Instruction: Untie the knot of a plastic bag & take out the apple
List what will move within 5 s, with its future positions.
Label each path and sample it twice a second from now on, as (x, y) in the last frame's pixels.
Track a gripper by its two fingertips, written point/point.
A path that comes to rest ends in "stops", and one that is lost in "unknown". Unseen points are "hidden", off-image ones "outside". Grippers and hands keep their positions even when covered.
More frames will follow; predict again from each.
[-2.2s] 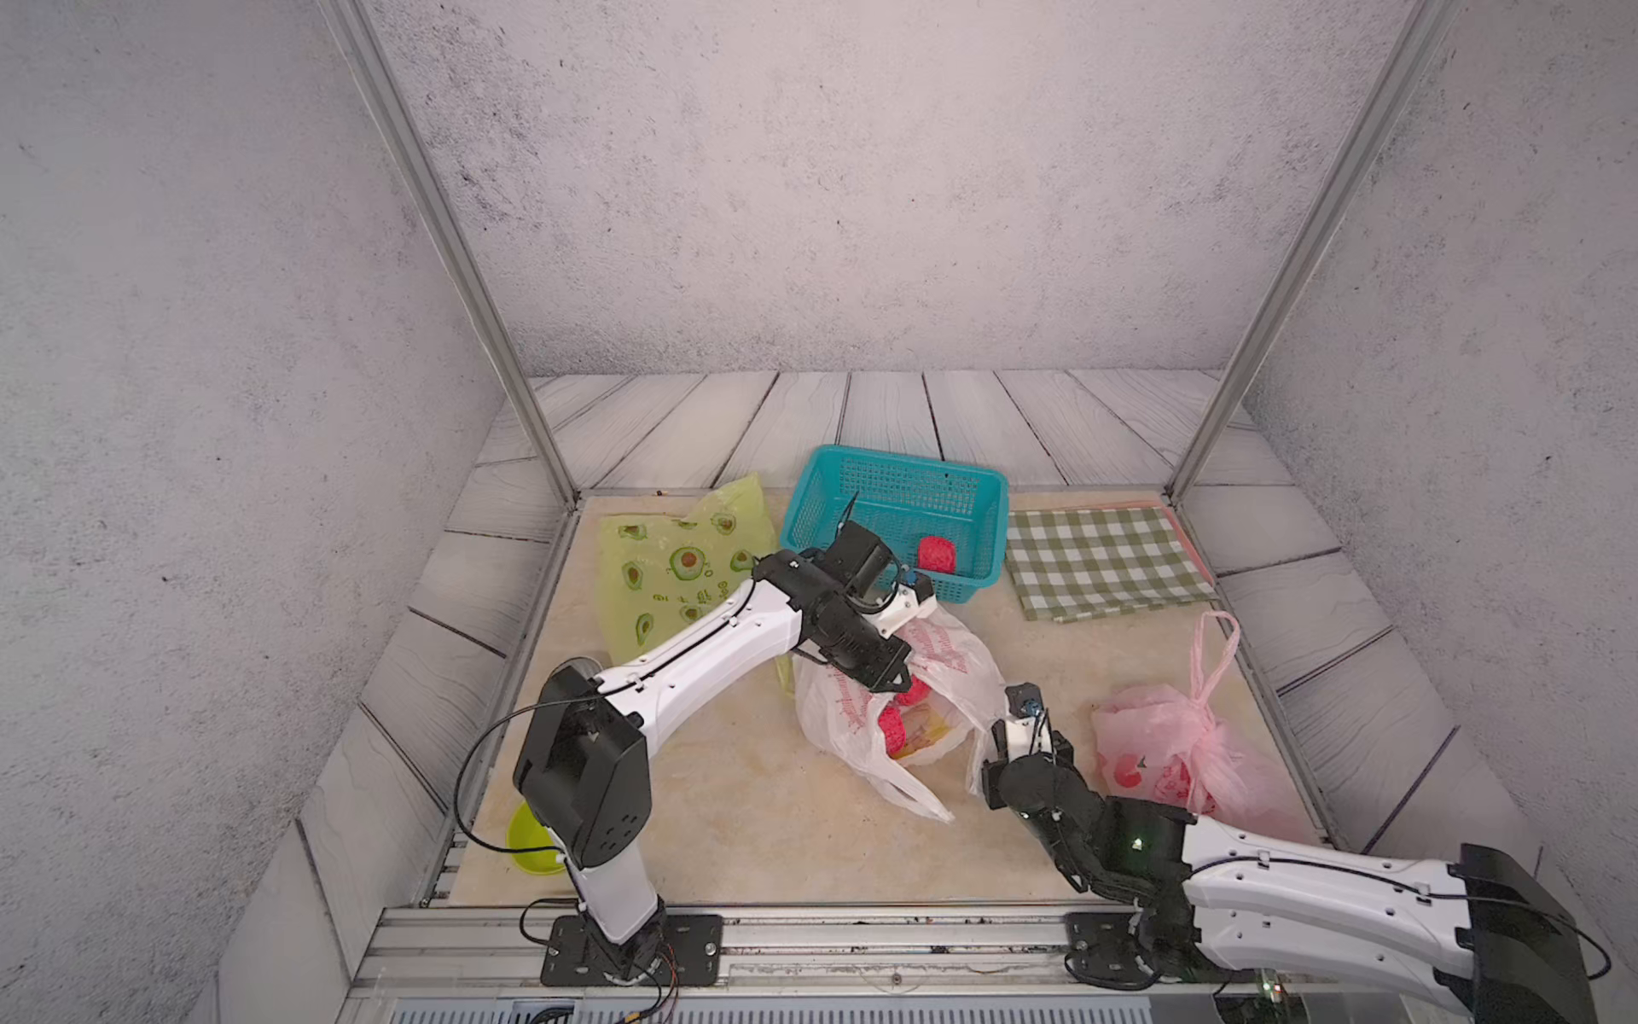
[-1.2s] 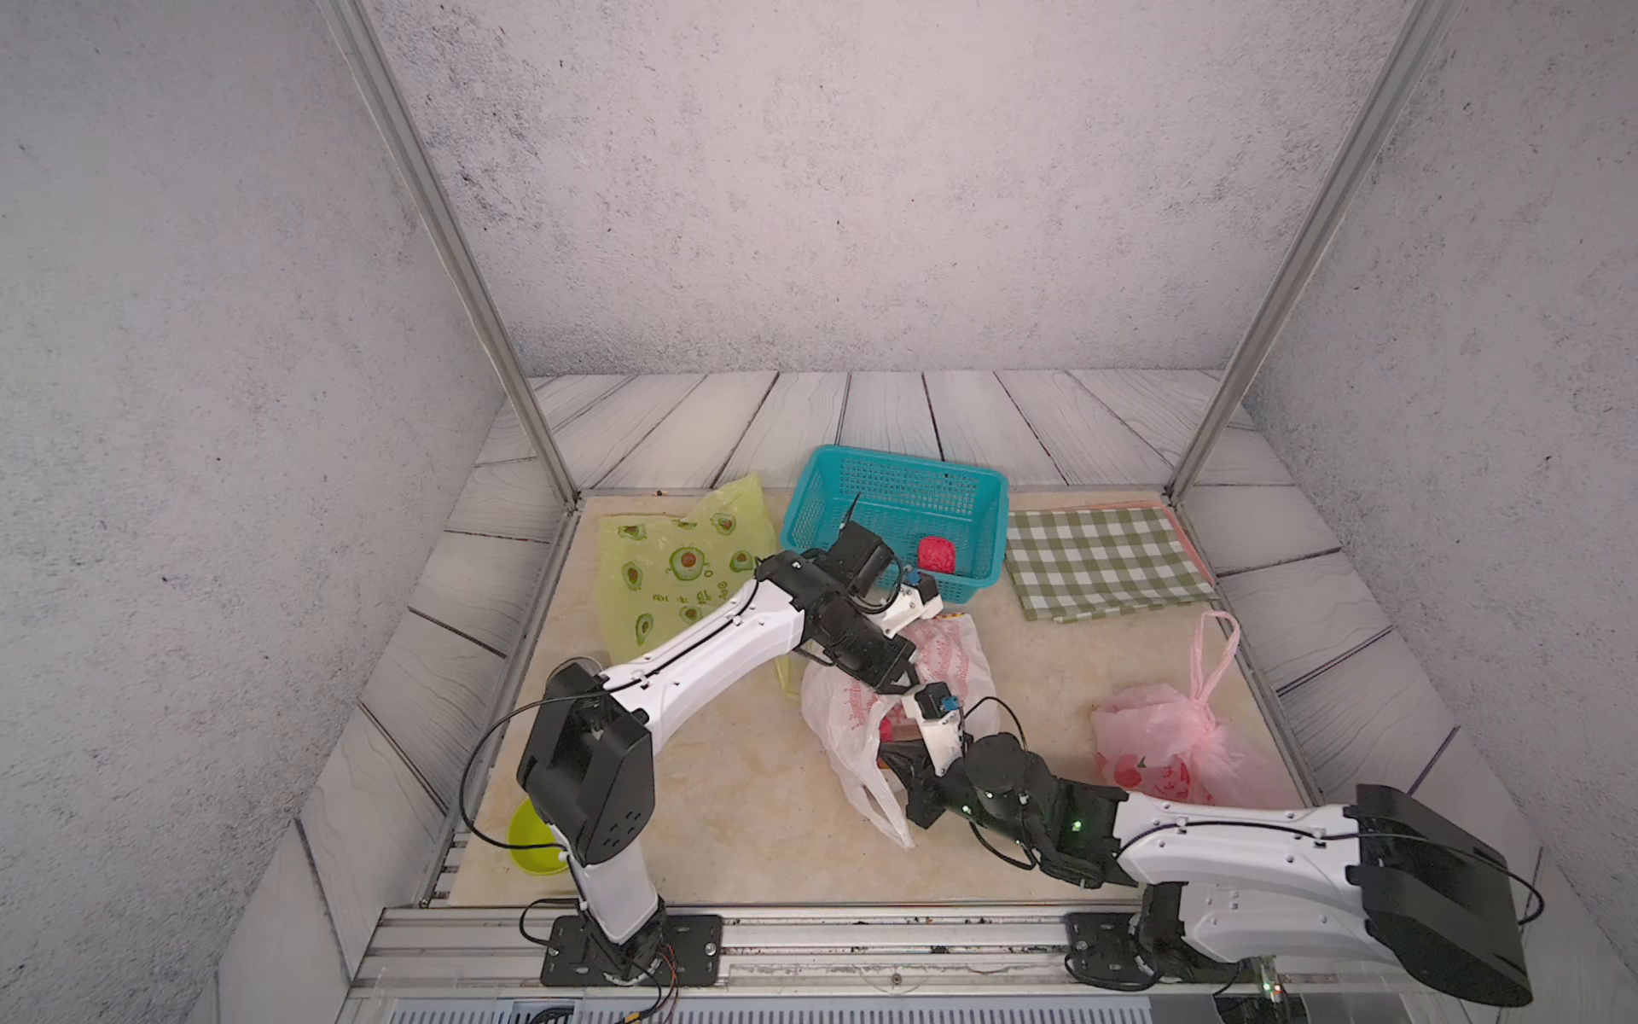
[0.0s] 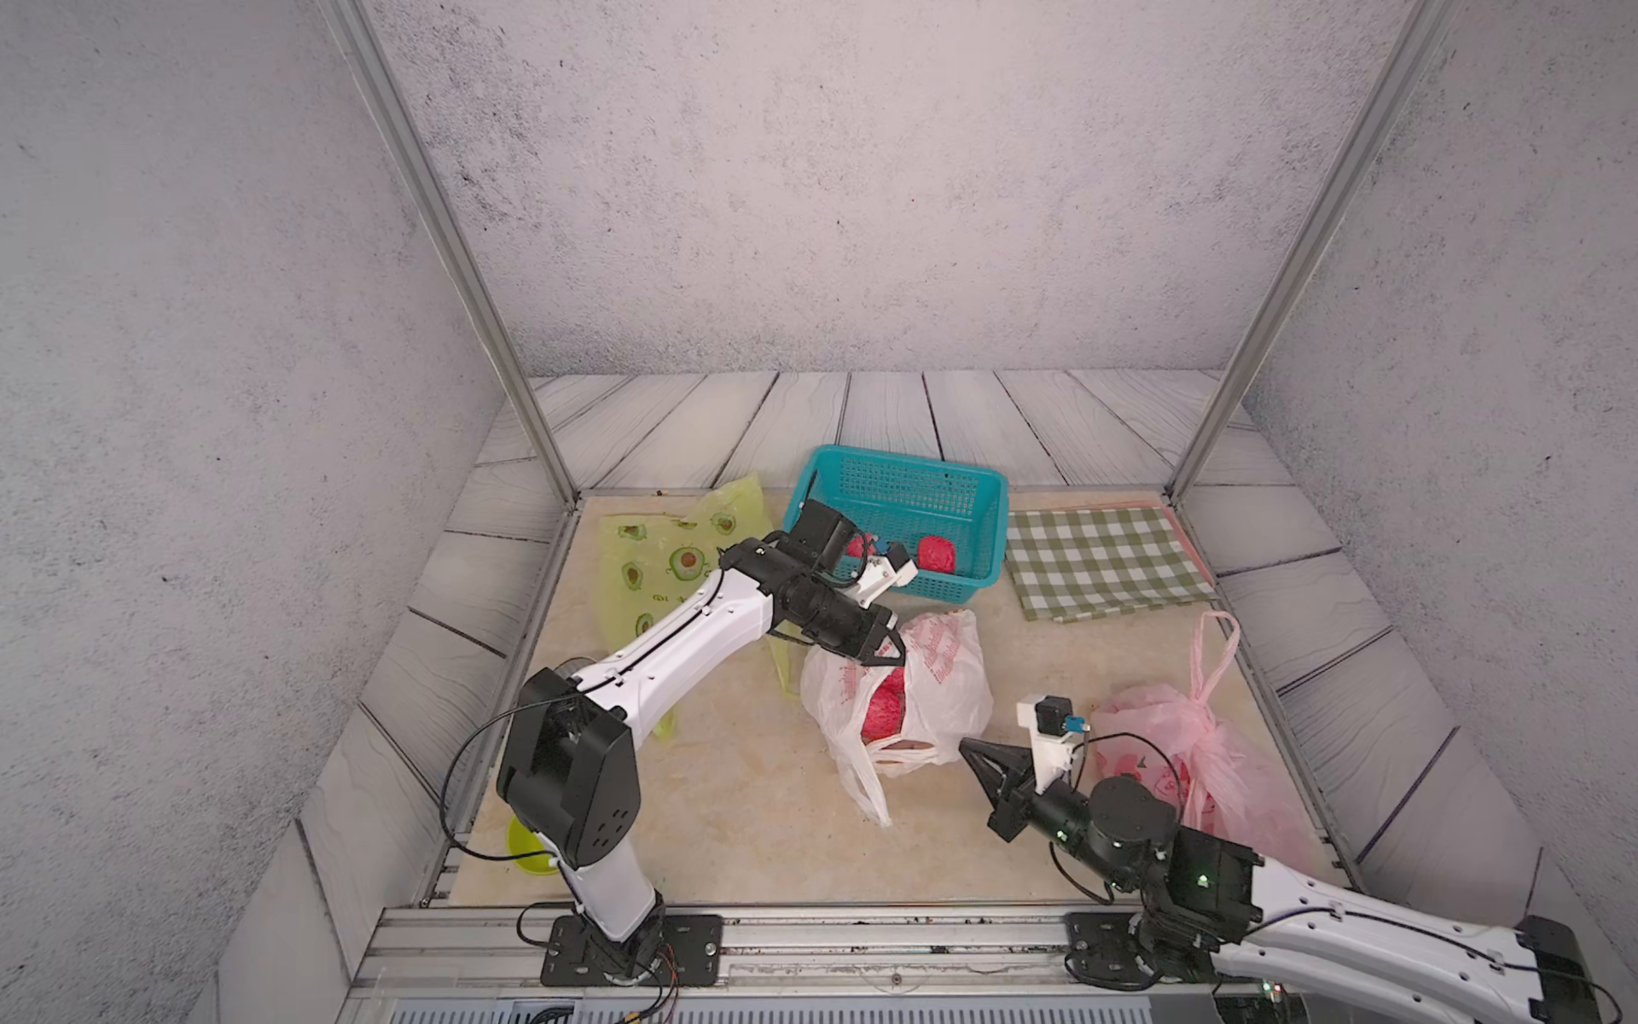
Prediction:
red apple: (880, 712) (883, 707) (875, 719) (863, 733) (863, 735) (863, 735) (863, 735) (863, 737) (859, 749) (854, 765) (852, 771)
robot's left gripper: (907, 659)/(908, 660) (911, 657)/(912, 657) (876, 706)/(877, 707) (905, 719)/(907, 719) (912, 719)/(912, 719) (912, 719)/(913, 720) (910, 719)/(911, 719) (911, 719)/(912, 719) (906, 741)/(907, 741) (907, 754)/(909, 754) (904, 763)/(905, 764)
robot's right gripper: (959, 746)/(960, 745) (883, 733)/(884, 732) (892, 711)/(893, 711) (987, 748)/(1005, 748) (922, 834)/(959, 822) (914, 821)/(967, 795) (930, 796)/(990, 776) (943, 794)/(1005, 787) (969, 793)/(1020, 781) (960, 747)/(1007, 732) (963, 764)/(965, 764)

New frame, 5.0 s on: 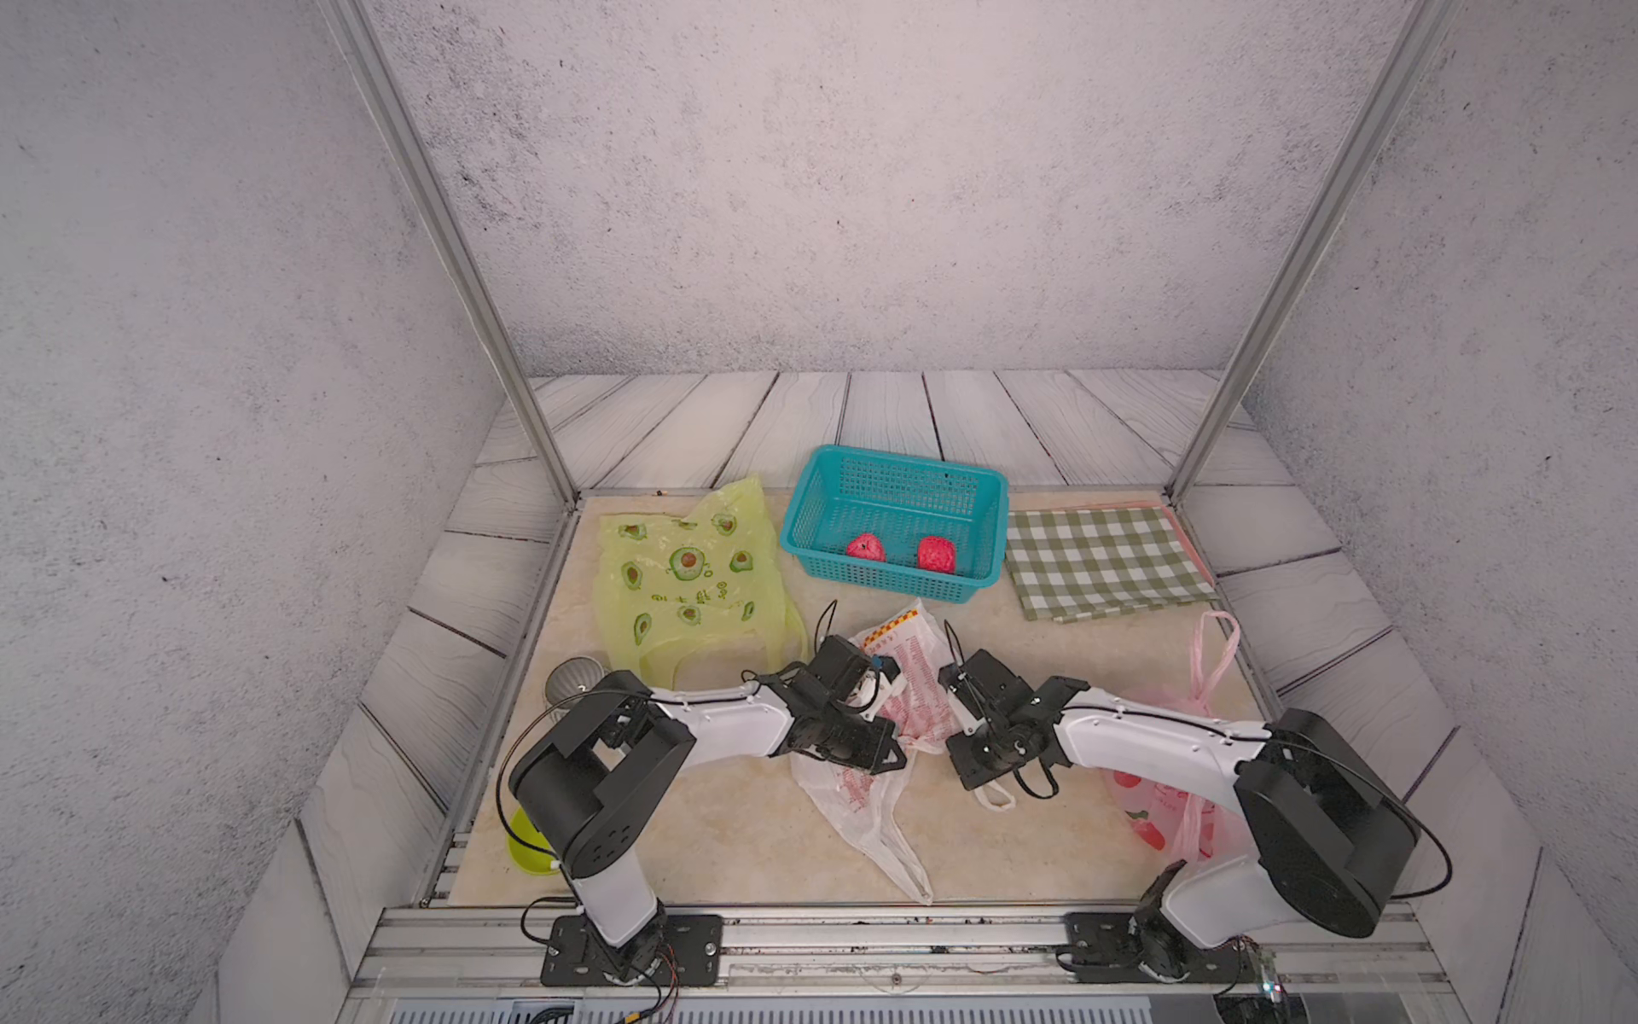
white plastic bag with red print: (891, 724) (893, 724) (904, 732) (898, 727) (896, 724) (896, 707) (893, 703) (892, 701) stops
red apple: (852, 771) (852, 763) (852, 763) (852, 763) (852, 763) (868, 732) (885, 739) (883, 736) (881, 728) stops
robot's left gripper: (904, 763)/(905, 764) (905, 759)/(907, 760) (911, 768)/(912, 768) (904, 763)/(905, 764) (904, 759)/(905, 759) (920, 710)/(921, 711) (908, 712)/(909, 712) (901, 711)/(902, 712) (889, 704)/(891, 704) (890, 683)/(891, 684) (898, 666)/(899, 666)
robot's right gripper: (963, 764)/(965, 764) (946, 784)/(947, 782) (970, 826)/(969, 825) (994, 861)/(958, 792) (978, 734)/(1004, 657) (941, 753)/(992, 711) (895, 802)/(936, 767) (876, 756)/(924, 731) (854, 740)/(911, 715) (846, 739)/(900, 717) (844, 751)/(899, 725)

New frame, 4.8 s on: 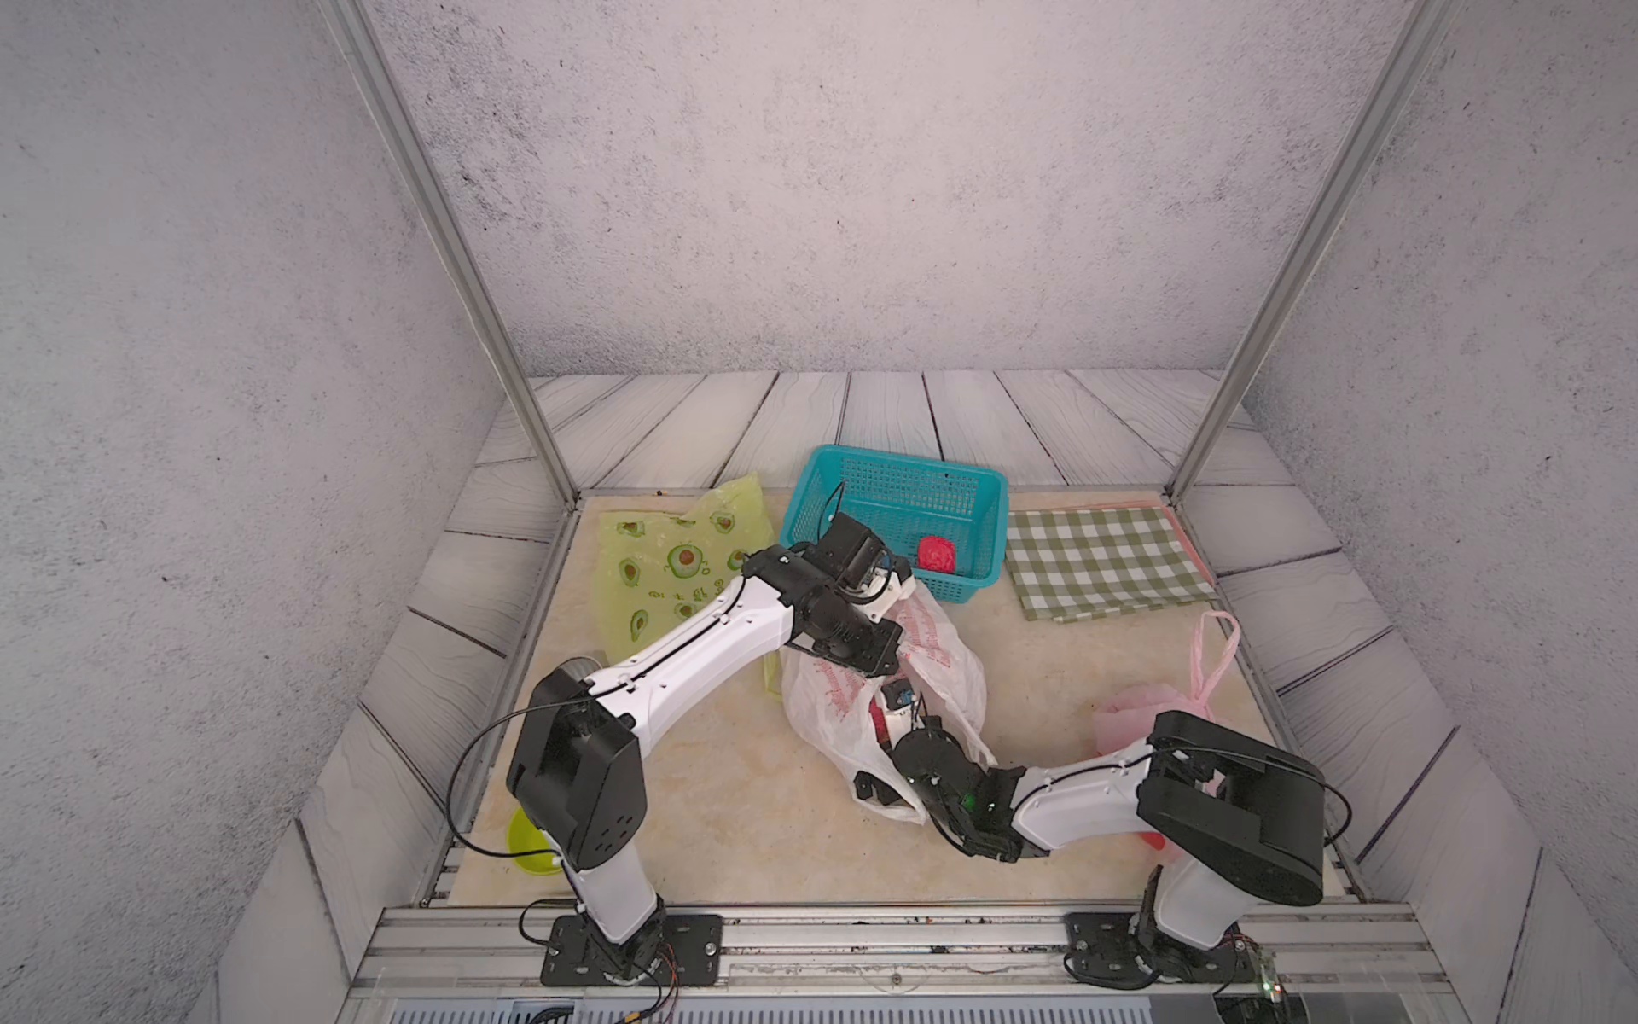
red apple: (880, 722) hidden hidden (880, 732) (937, 740) (959, 619) (944, 537) hidden hidden (960, 525) (960, 525)
red apple: hidden (906, 689) (893, 689) (880, 689) (873, 701) (867, 707) (862, 712) (857, 714) hidden hidden hidden
robot's left gripper: (895, 669)/(896, 669) (897, 668)/(898, 669) (892, 683)/(894, 684) (866, 682)/(868, 683) (860, 685)/(861, 685) (853, 688)/(854, 688) (850, 684)/(851, 685) (841, 687)/(842, 688) (840, 689)/(841, 690) (890, 692)/(891, 693) (900, 681)/(901, 681)
robot's right gripper: (844, 747)/(898, 722) (830, 739)/(887, 711) (836, 726)/(880, 707) (861, 757)/(896, 735) (907, 766)/(938, 736) (966, 632)/(1008, 623) (902, 544)/(939, 543) (916, 526)/(958, 528) (934, 543)/(990, 544) (948, 714)/(980, 680) (888, 783)/(913, 754)

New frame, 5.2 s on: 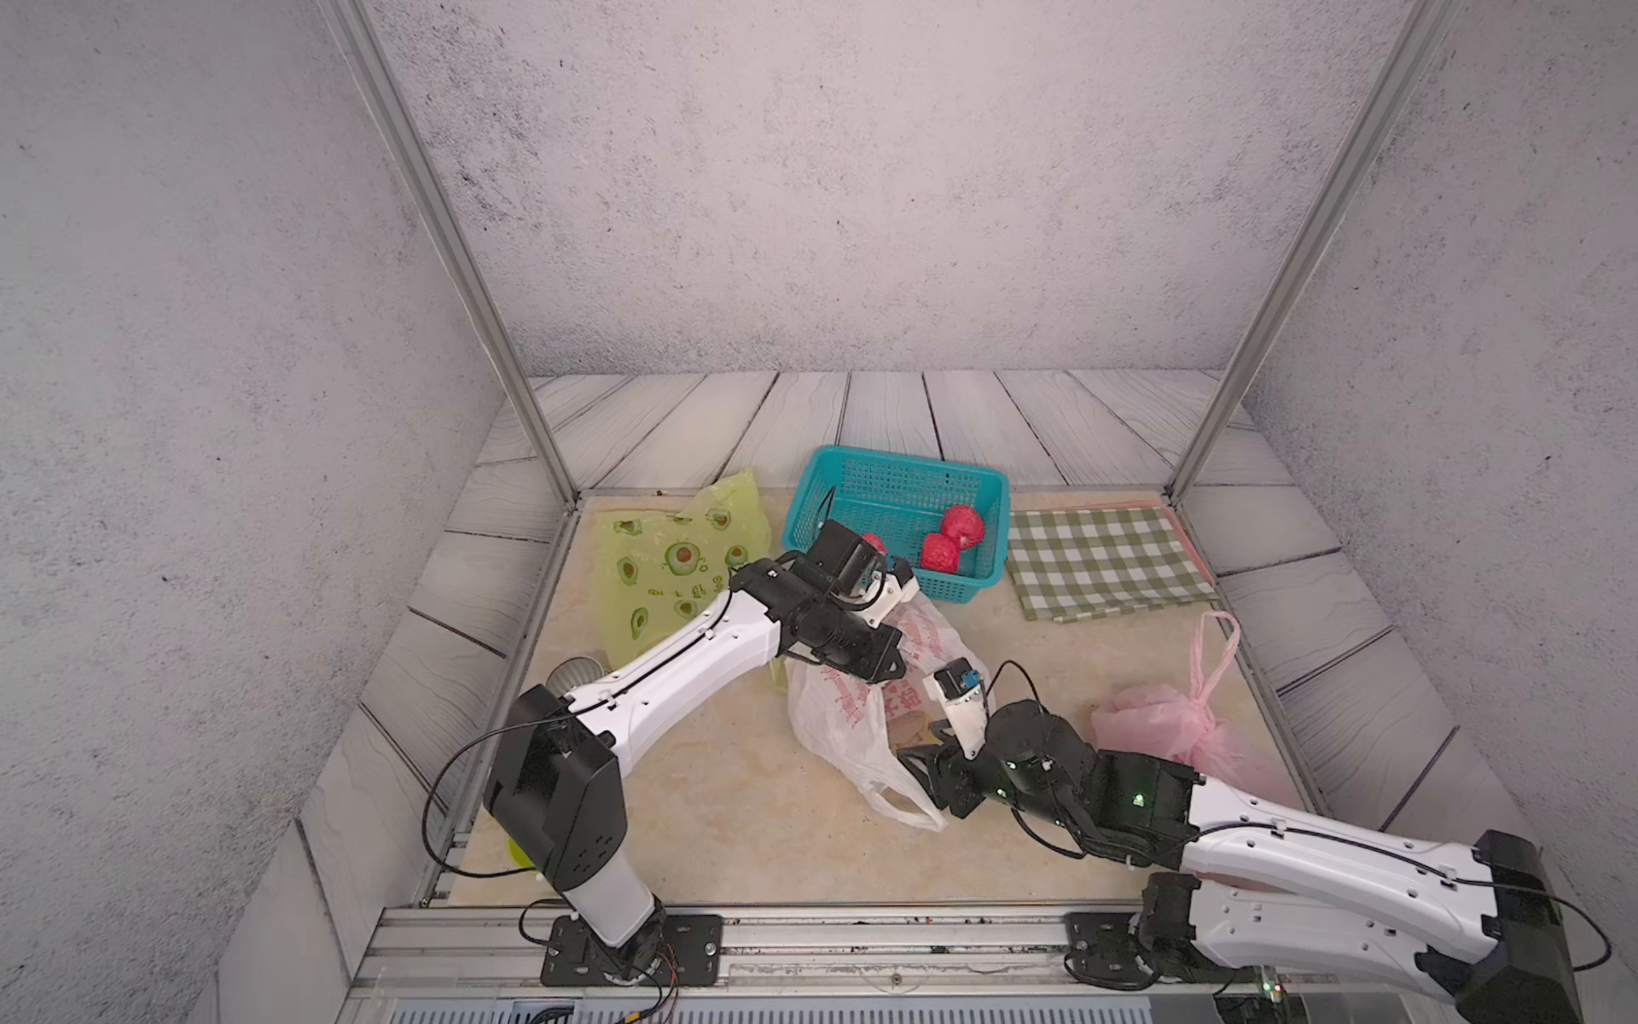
white plastic bag with red print: (888, 704) (888, 704) (893, 698) (894, 692) (899, 682) (904, 677) (910, 675) (915, 686) (907, 693) (901, 680) (894, 677)
red apple: hidden hidden hidden (902, 686) (906, 684) hidden hidden hidden (892, 719) (888, 738) (912, 733)
robot's left gripper: (902, 673)/(903, 673) (898, 684)/(899, 684) (905, 667)/(906, 667) (904, 668)/(905, 669) (900, 678)/(901, 678) (903, 683)/(904, 684) (887, 728)/(888, 729) (884, 728)/(885, 729) (869, 717)/(870, 718) (857, 689)/(859, 690) (860, 684)/(862, 684)
robot's right gripper: (899, 753)/(930, 729) (893, 745)/(926, 725) (878, 753)/(910, 731) (845, 746)/(885, 717) (857, 734)/(910, 705) (857, 719)/(914, 686) (865, 696)/(923, 672) (854, 699)/(910, 672) (872, 732)/(916, 713) (859, 750)/(891, 725) (867, 794)/(881, 756)

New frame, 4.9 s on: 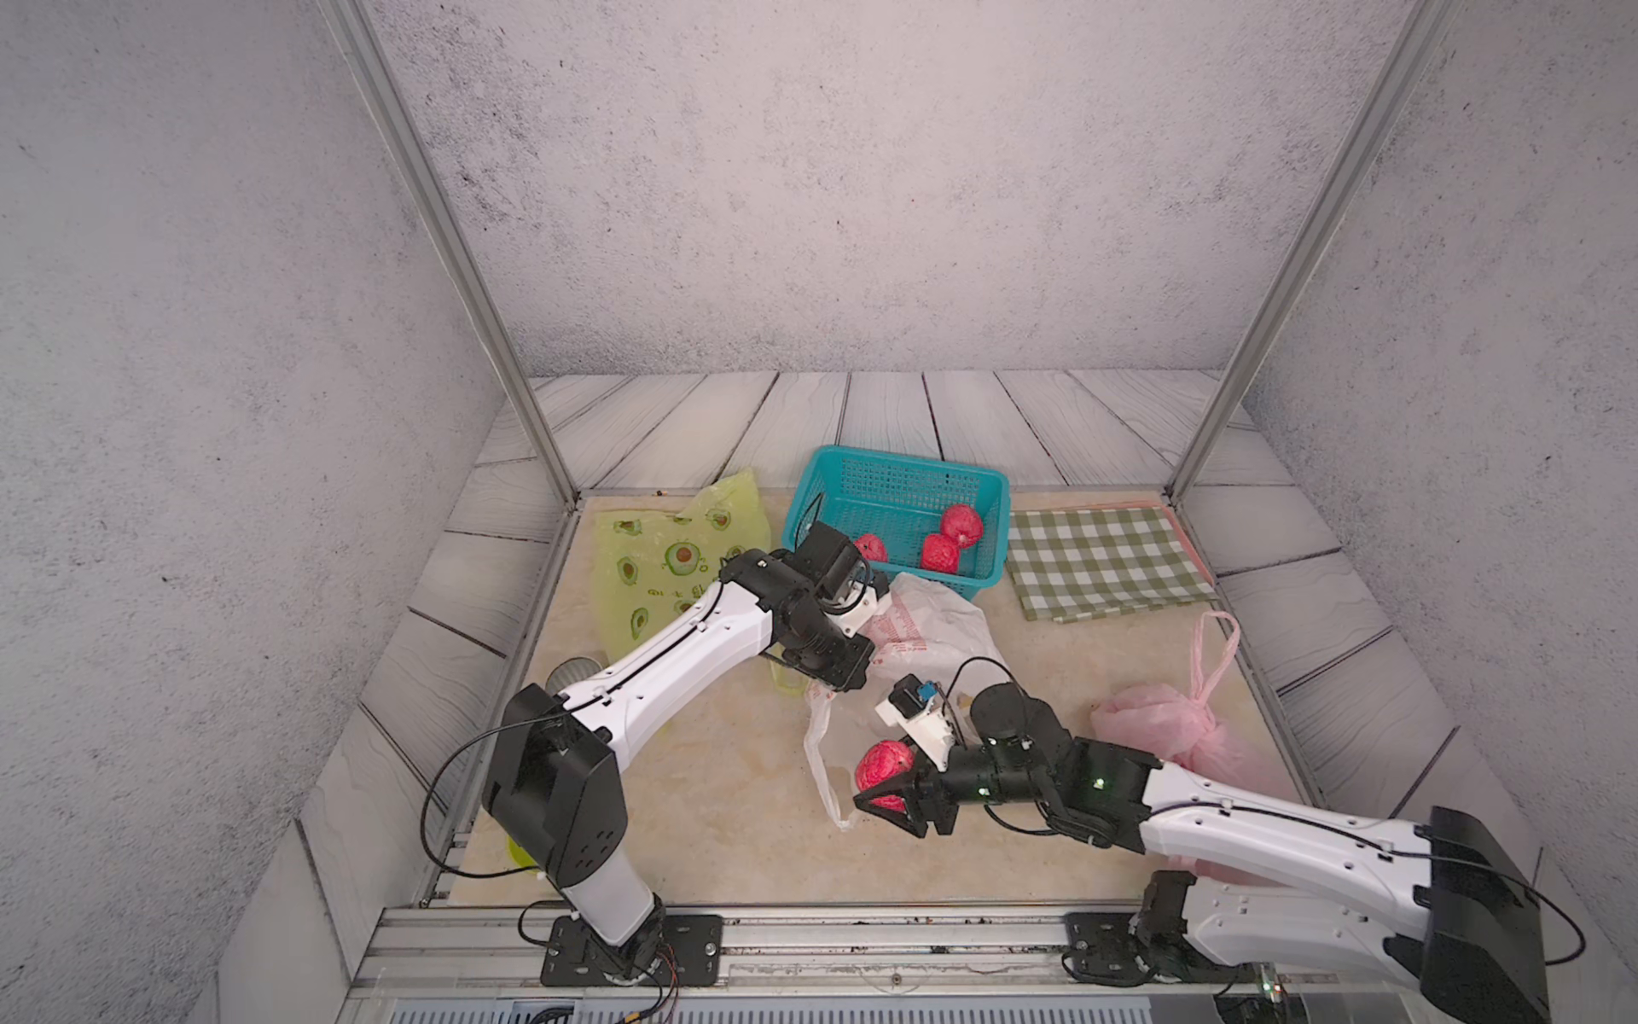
white plastic bag with red print: (901, 676) (865, 684) (860, 678) (864, 681) (857, 684) (855, 699) (855, 712) (868, 715) (875, 717) (880, 715) (864, 654)
red apple: (886, 773) (1016, 573) (942, 507) hidden (852, 504) (842, 507) stops
robot's left gripper: (861, 683)/(862, 684) (812, 688)/(814, 689) (842, 705)/(853, 712) (853, 724)/(866, 732) (826, 654)/(849, 666) (824, 665)/(843, 665) (801, 706)/(821, 703) (788, 703)/(813, 699) (794, 664)/(839, 666) (804, 691)/(835, 695) (814, 634)/(816, 634)
robot's right gripper: (857, 800)/(873, 764) (960, 575)/(999, 559) (914, 496)/(951, 493) (889, 504)/(940, 497) (905, 486)/(949, 481) (821, 603)/(848, 600) (878, 677)/(915, 676) (922, 699)/(966, 695) (933, 686)/(977, 677) (945, 712)/(991, 701) (958, 704)/(1004, 693)

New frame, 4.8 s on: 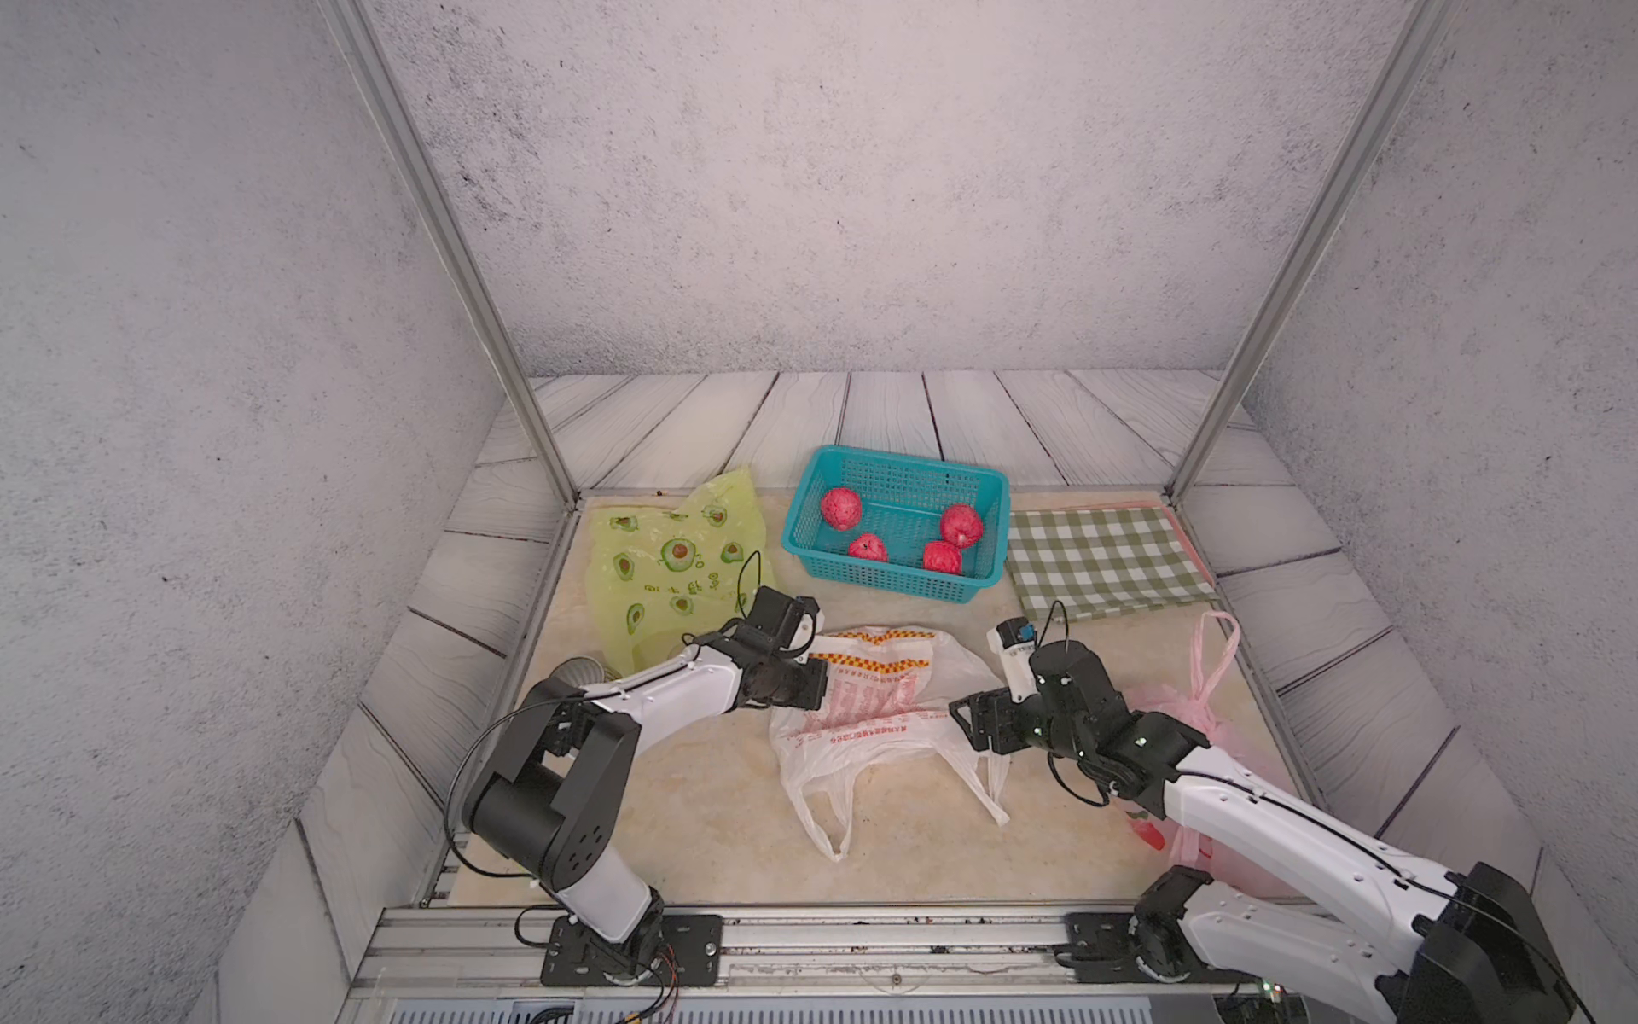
white plastic bag with red print: (888, 712) (827, 568) (694, 568) (678, 573) (665, 576) stops
knotted pink plastic bag: (1193, 771) (1193, 771) (1193, 771) (1193, 771) (1193, 771) (1193, 771) (1169, 768) (1040, 762) (904, 755) stops
robot's left gripper: (820, 689)/(821, 689) (761, 534)/(762, 534) (621, 543)/(622, 543) (573, 534)/(617, 524) (628, 487)/(675, 471) (666, 496)/(716, 473) (696, 506)/(736, 480) (728, 510)/(769, 490) (789, 570)/(828, 567) (837, 726)/(884, 766) (830, 730)/(881, 774)
robot's right gripper: (953, 707)/(998, 696) (961, 707)/(1007, 695) (962, 710)/(1009, 697) (969, 712)/(1021, 699) (1109, 619)/(1188, 644) (1193, 656)/(1273, 704) (1118, 670)/(1138, 677) (1037, 666)/(1041, 667) (956, 647)/(980, 649) (970, 735)/(1002, 736) (965, 738)/(996, 736)

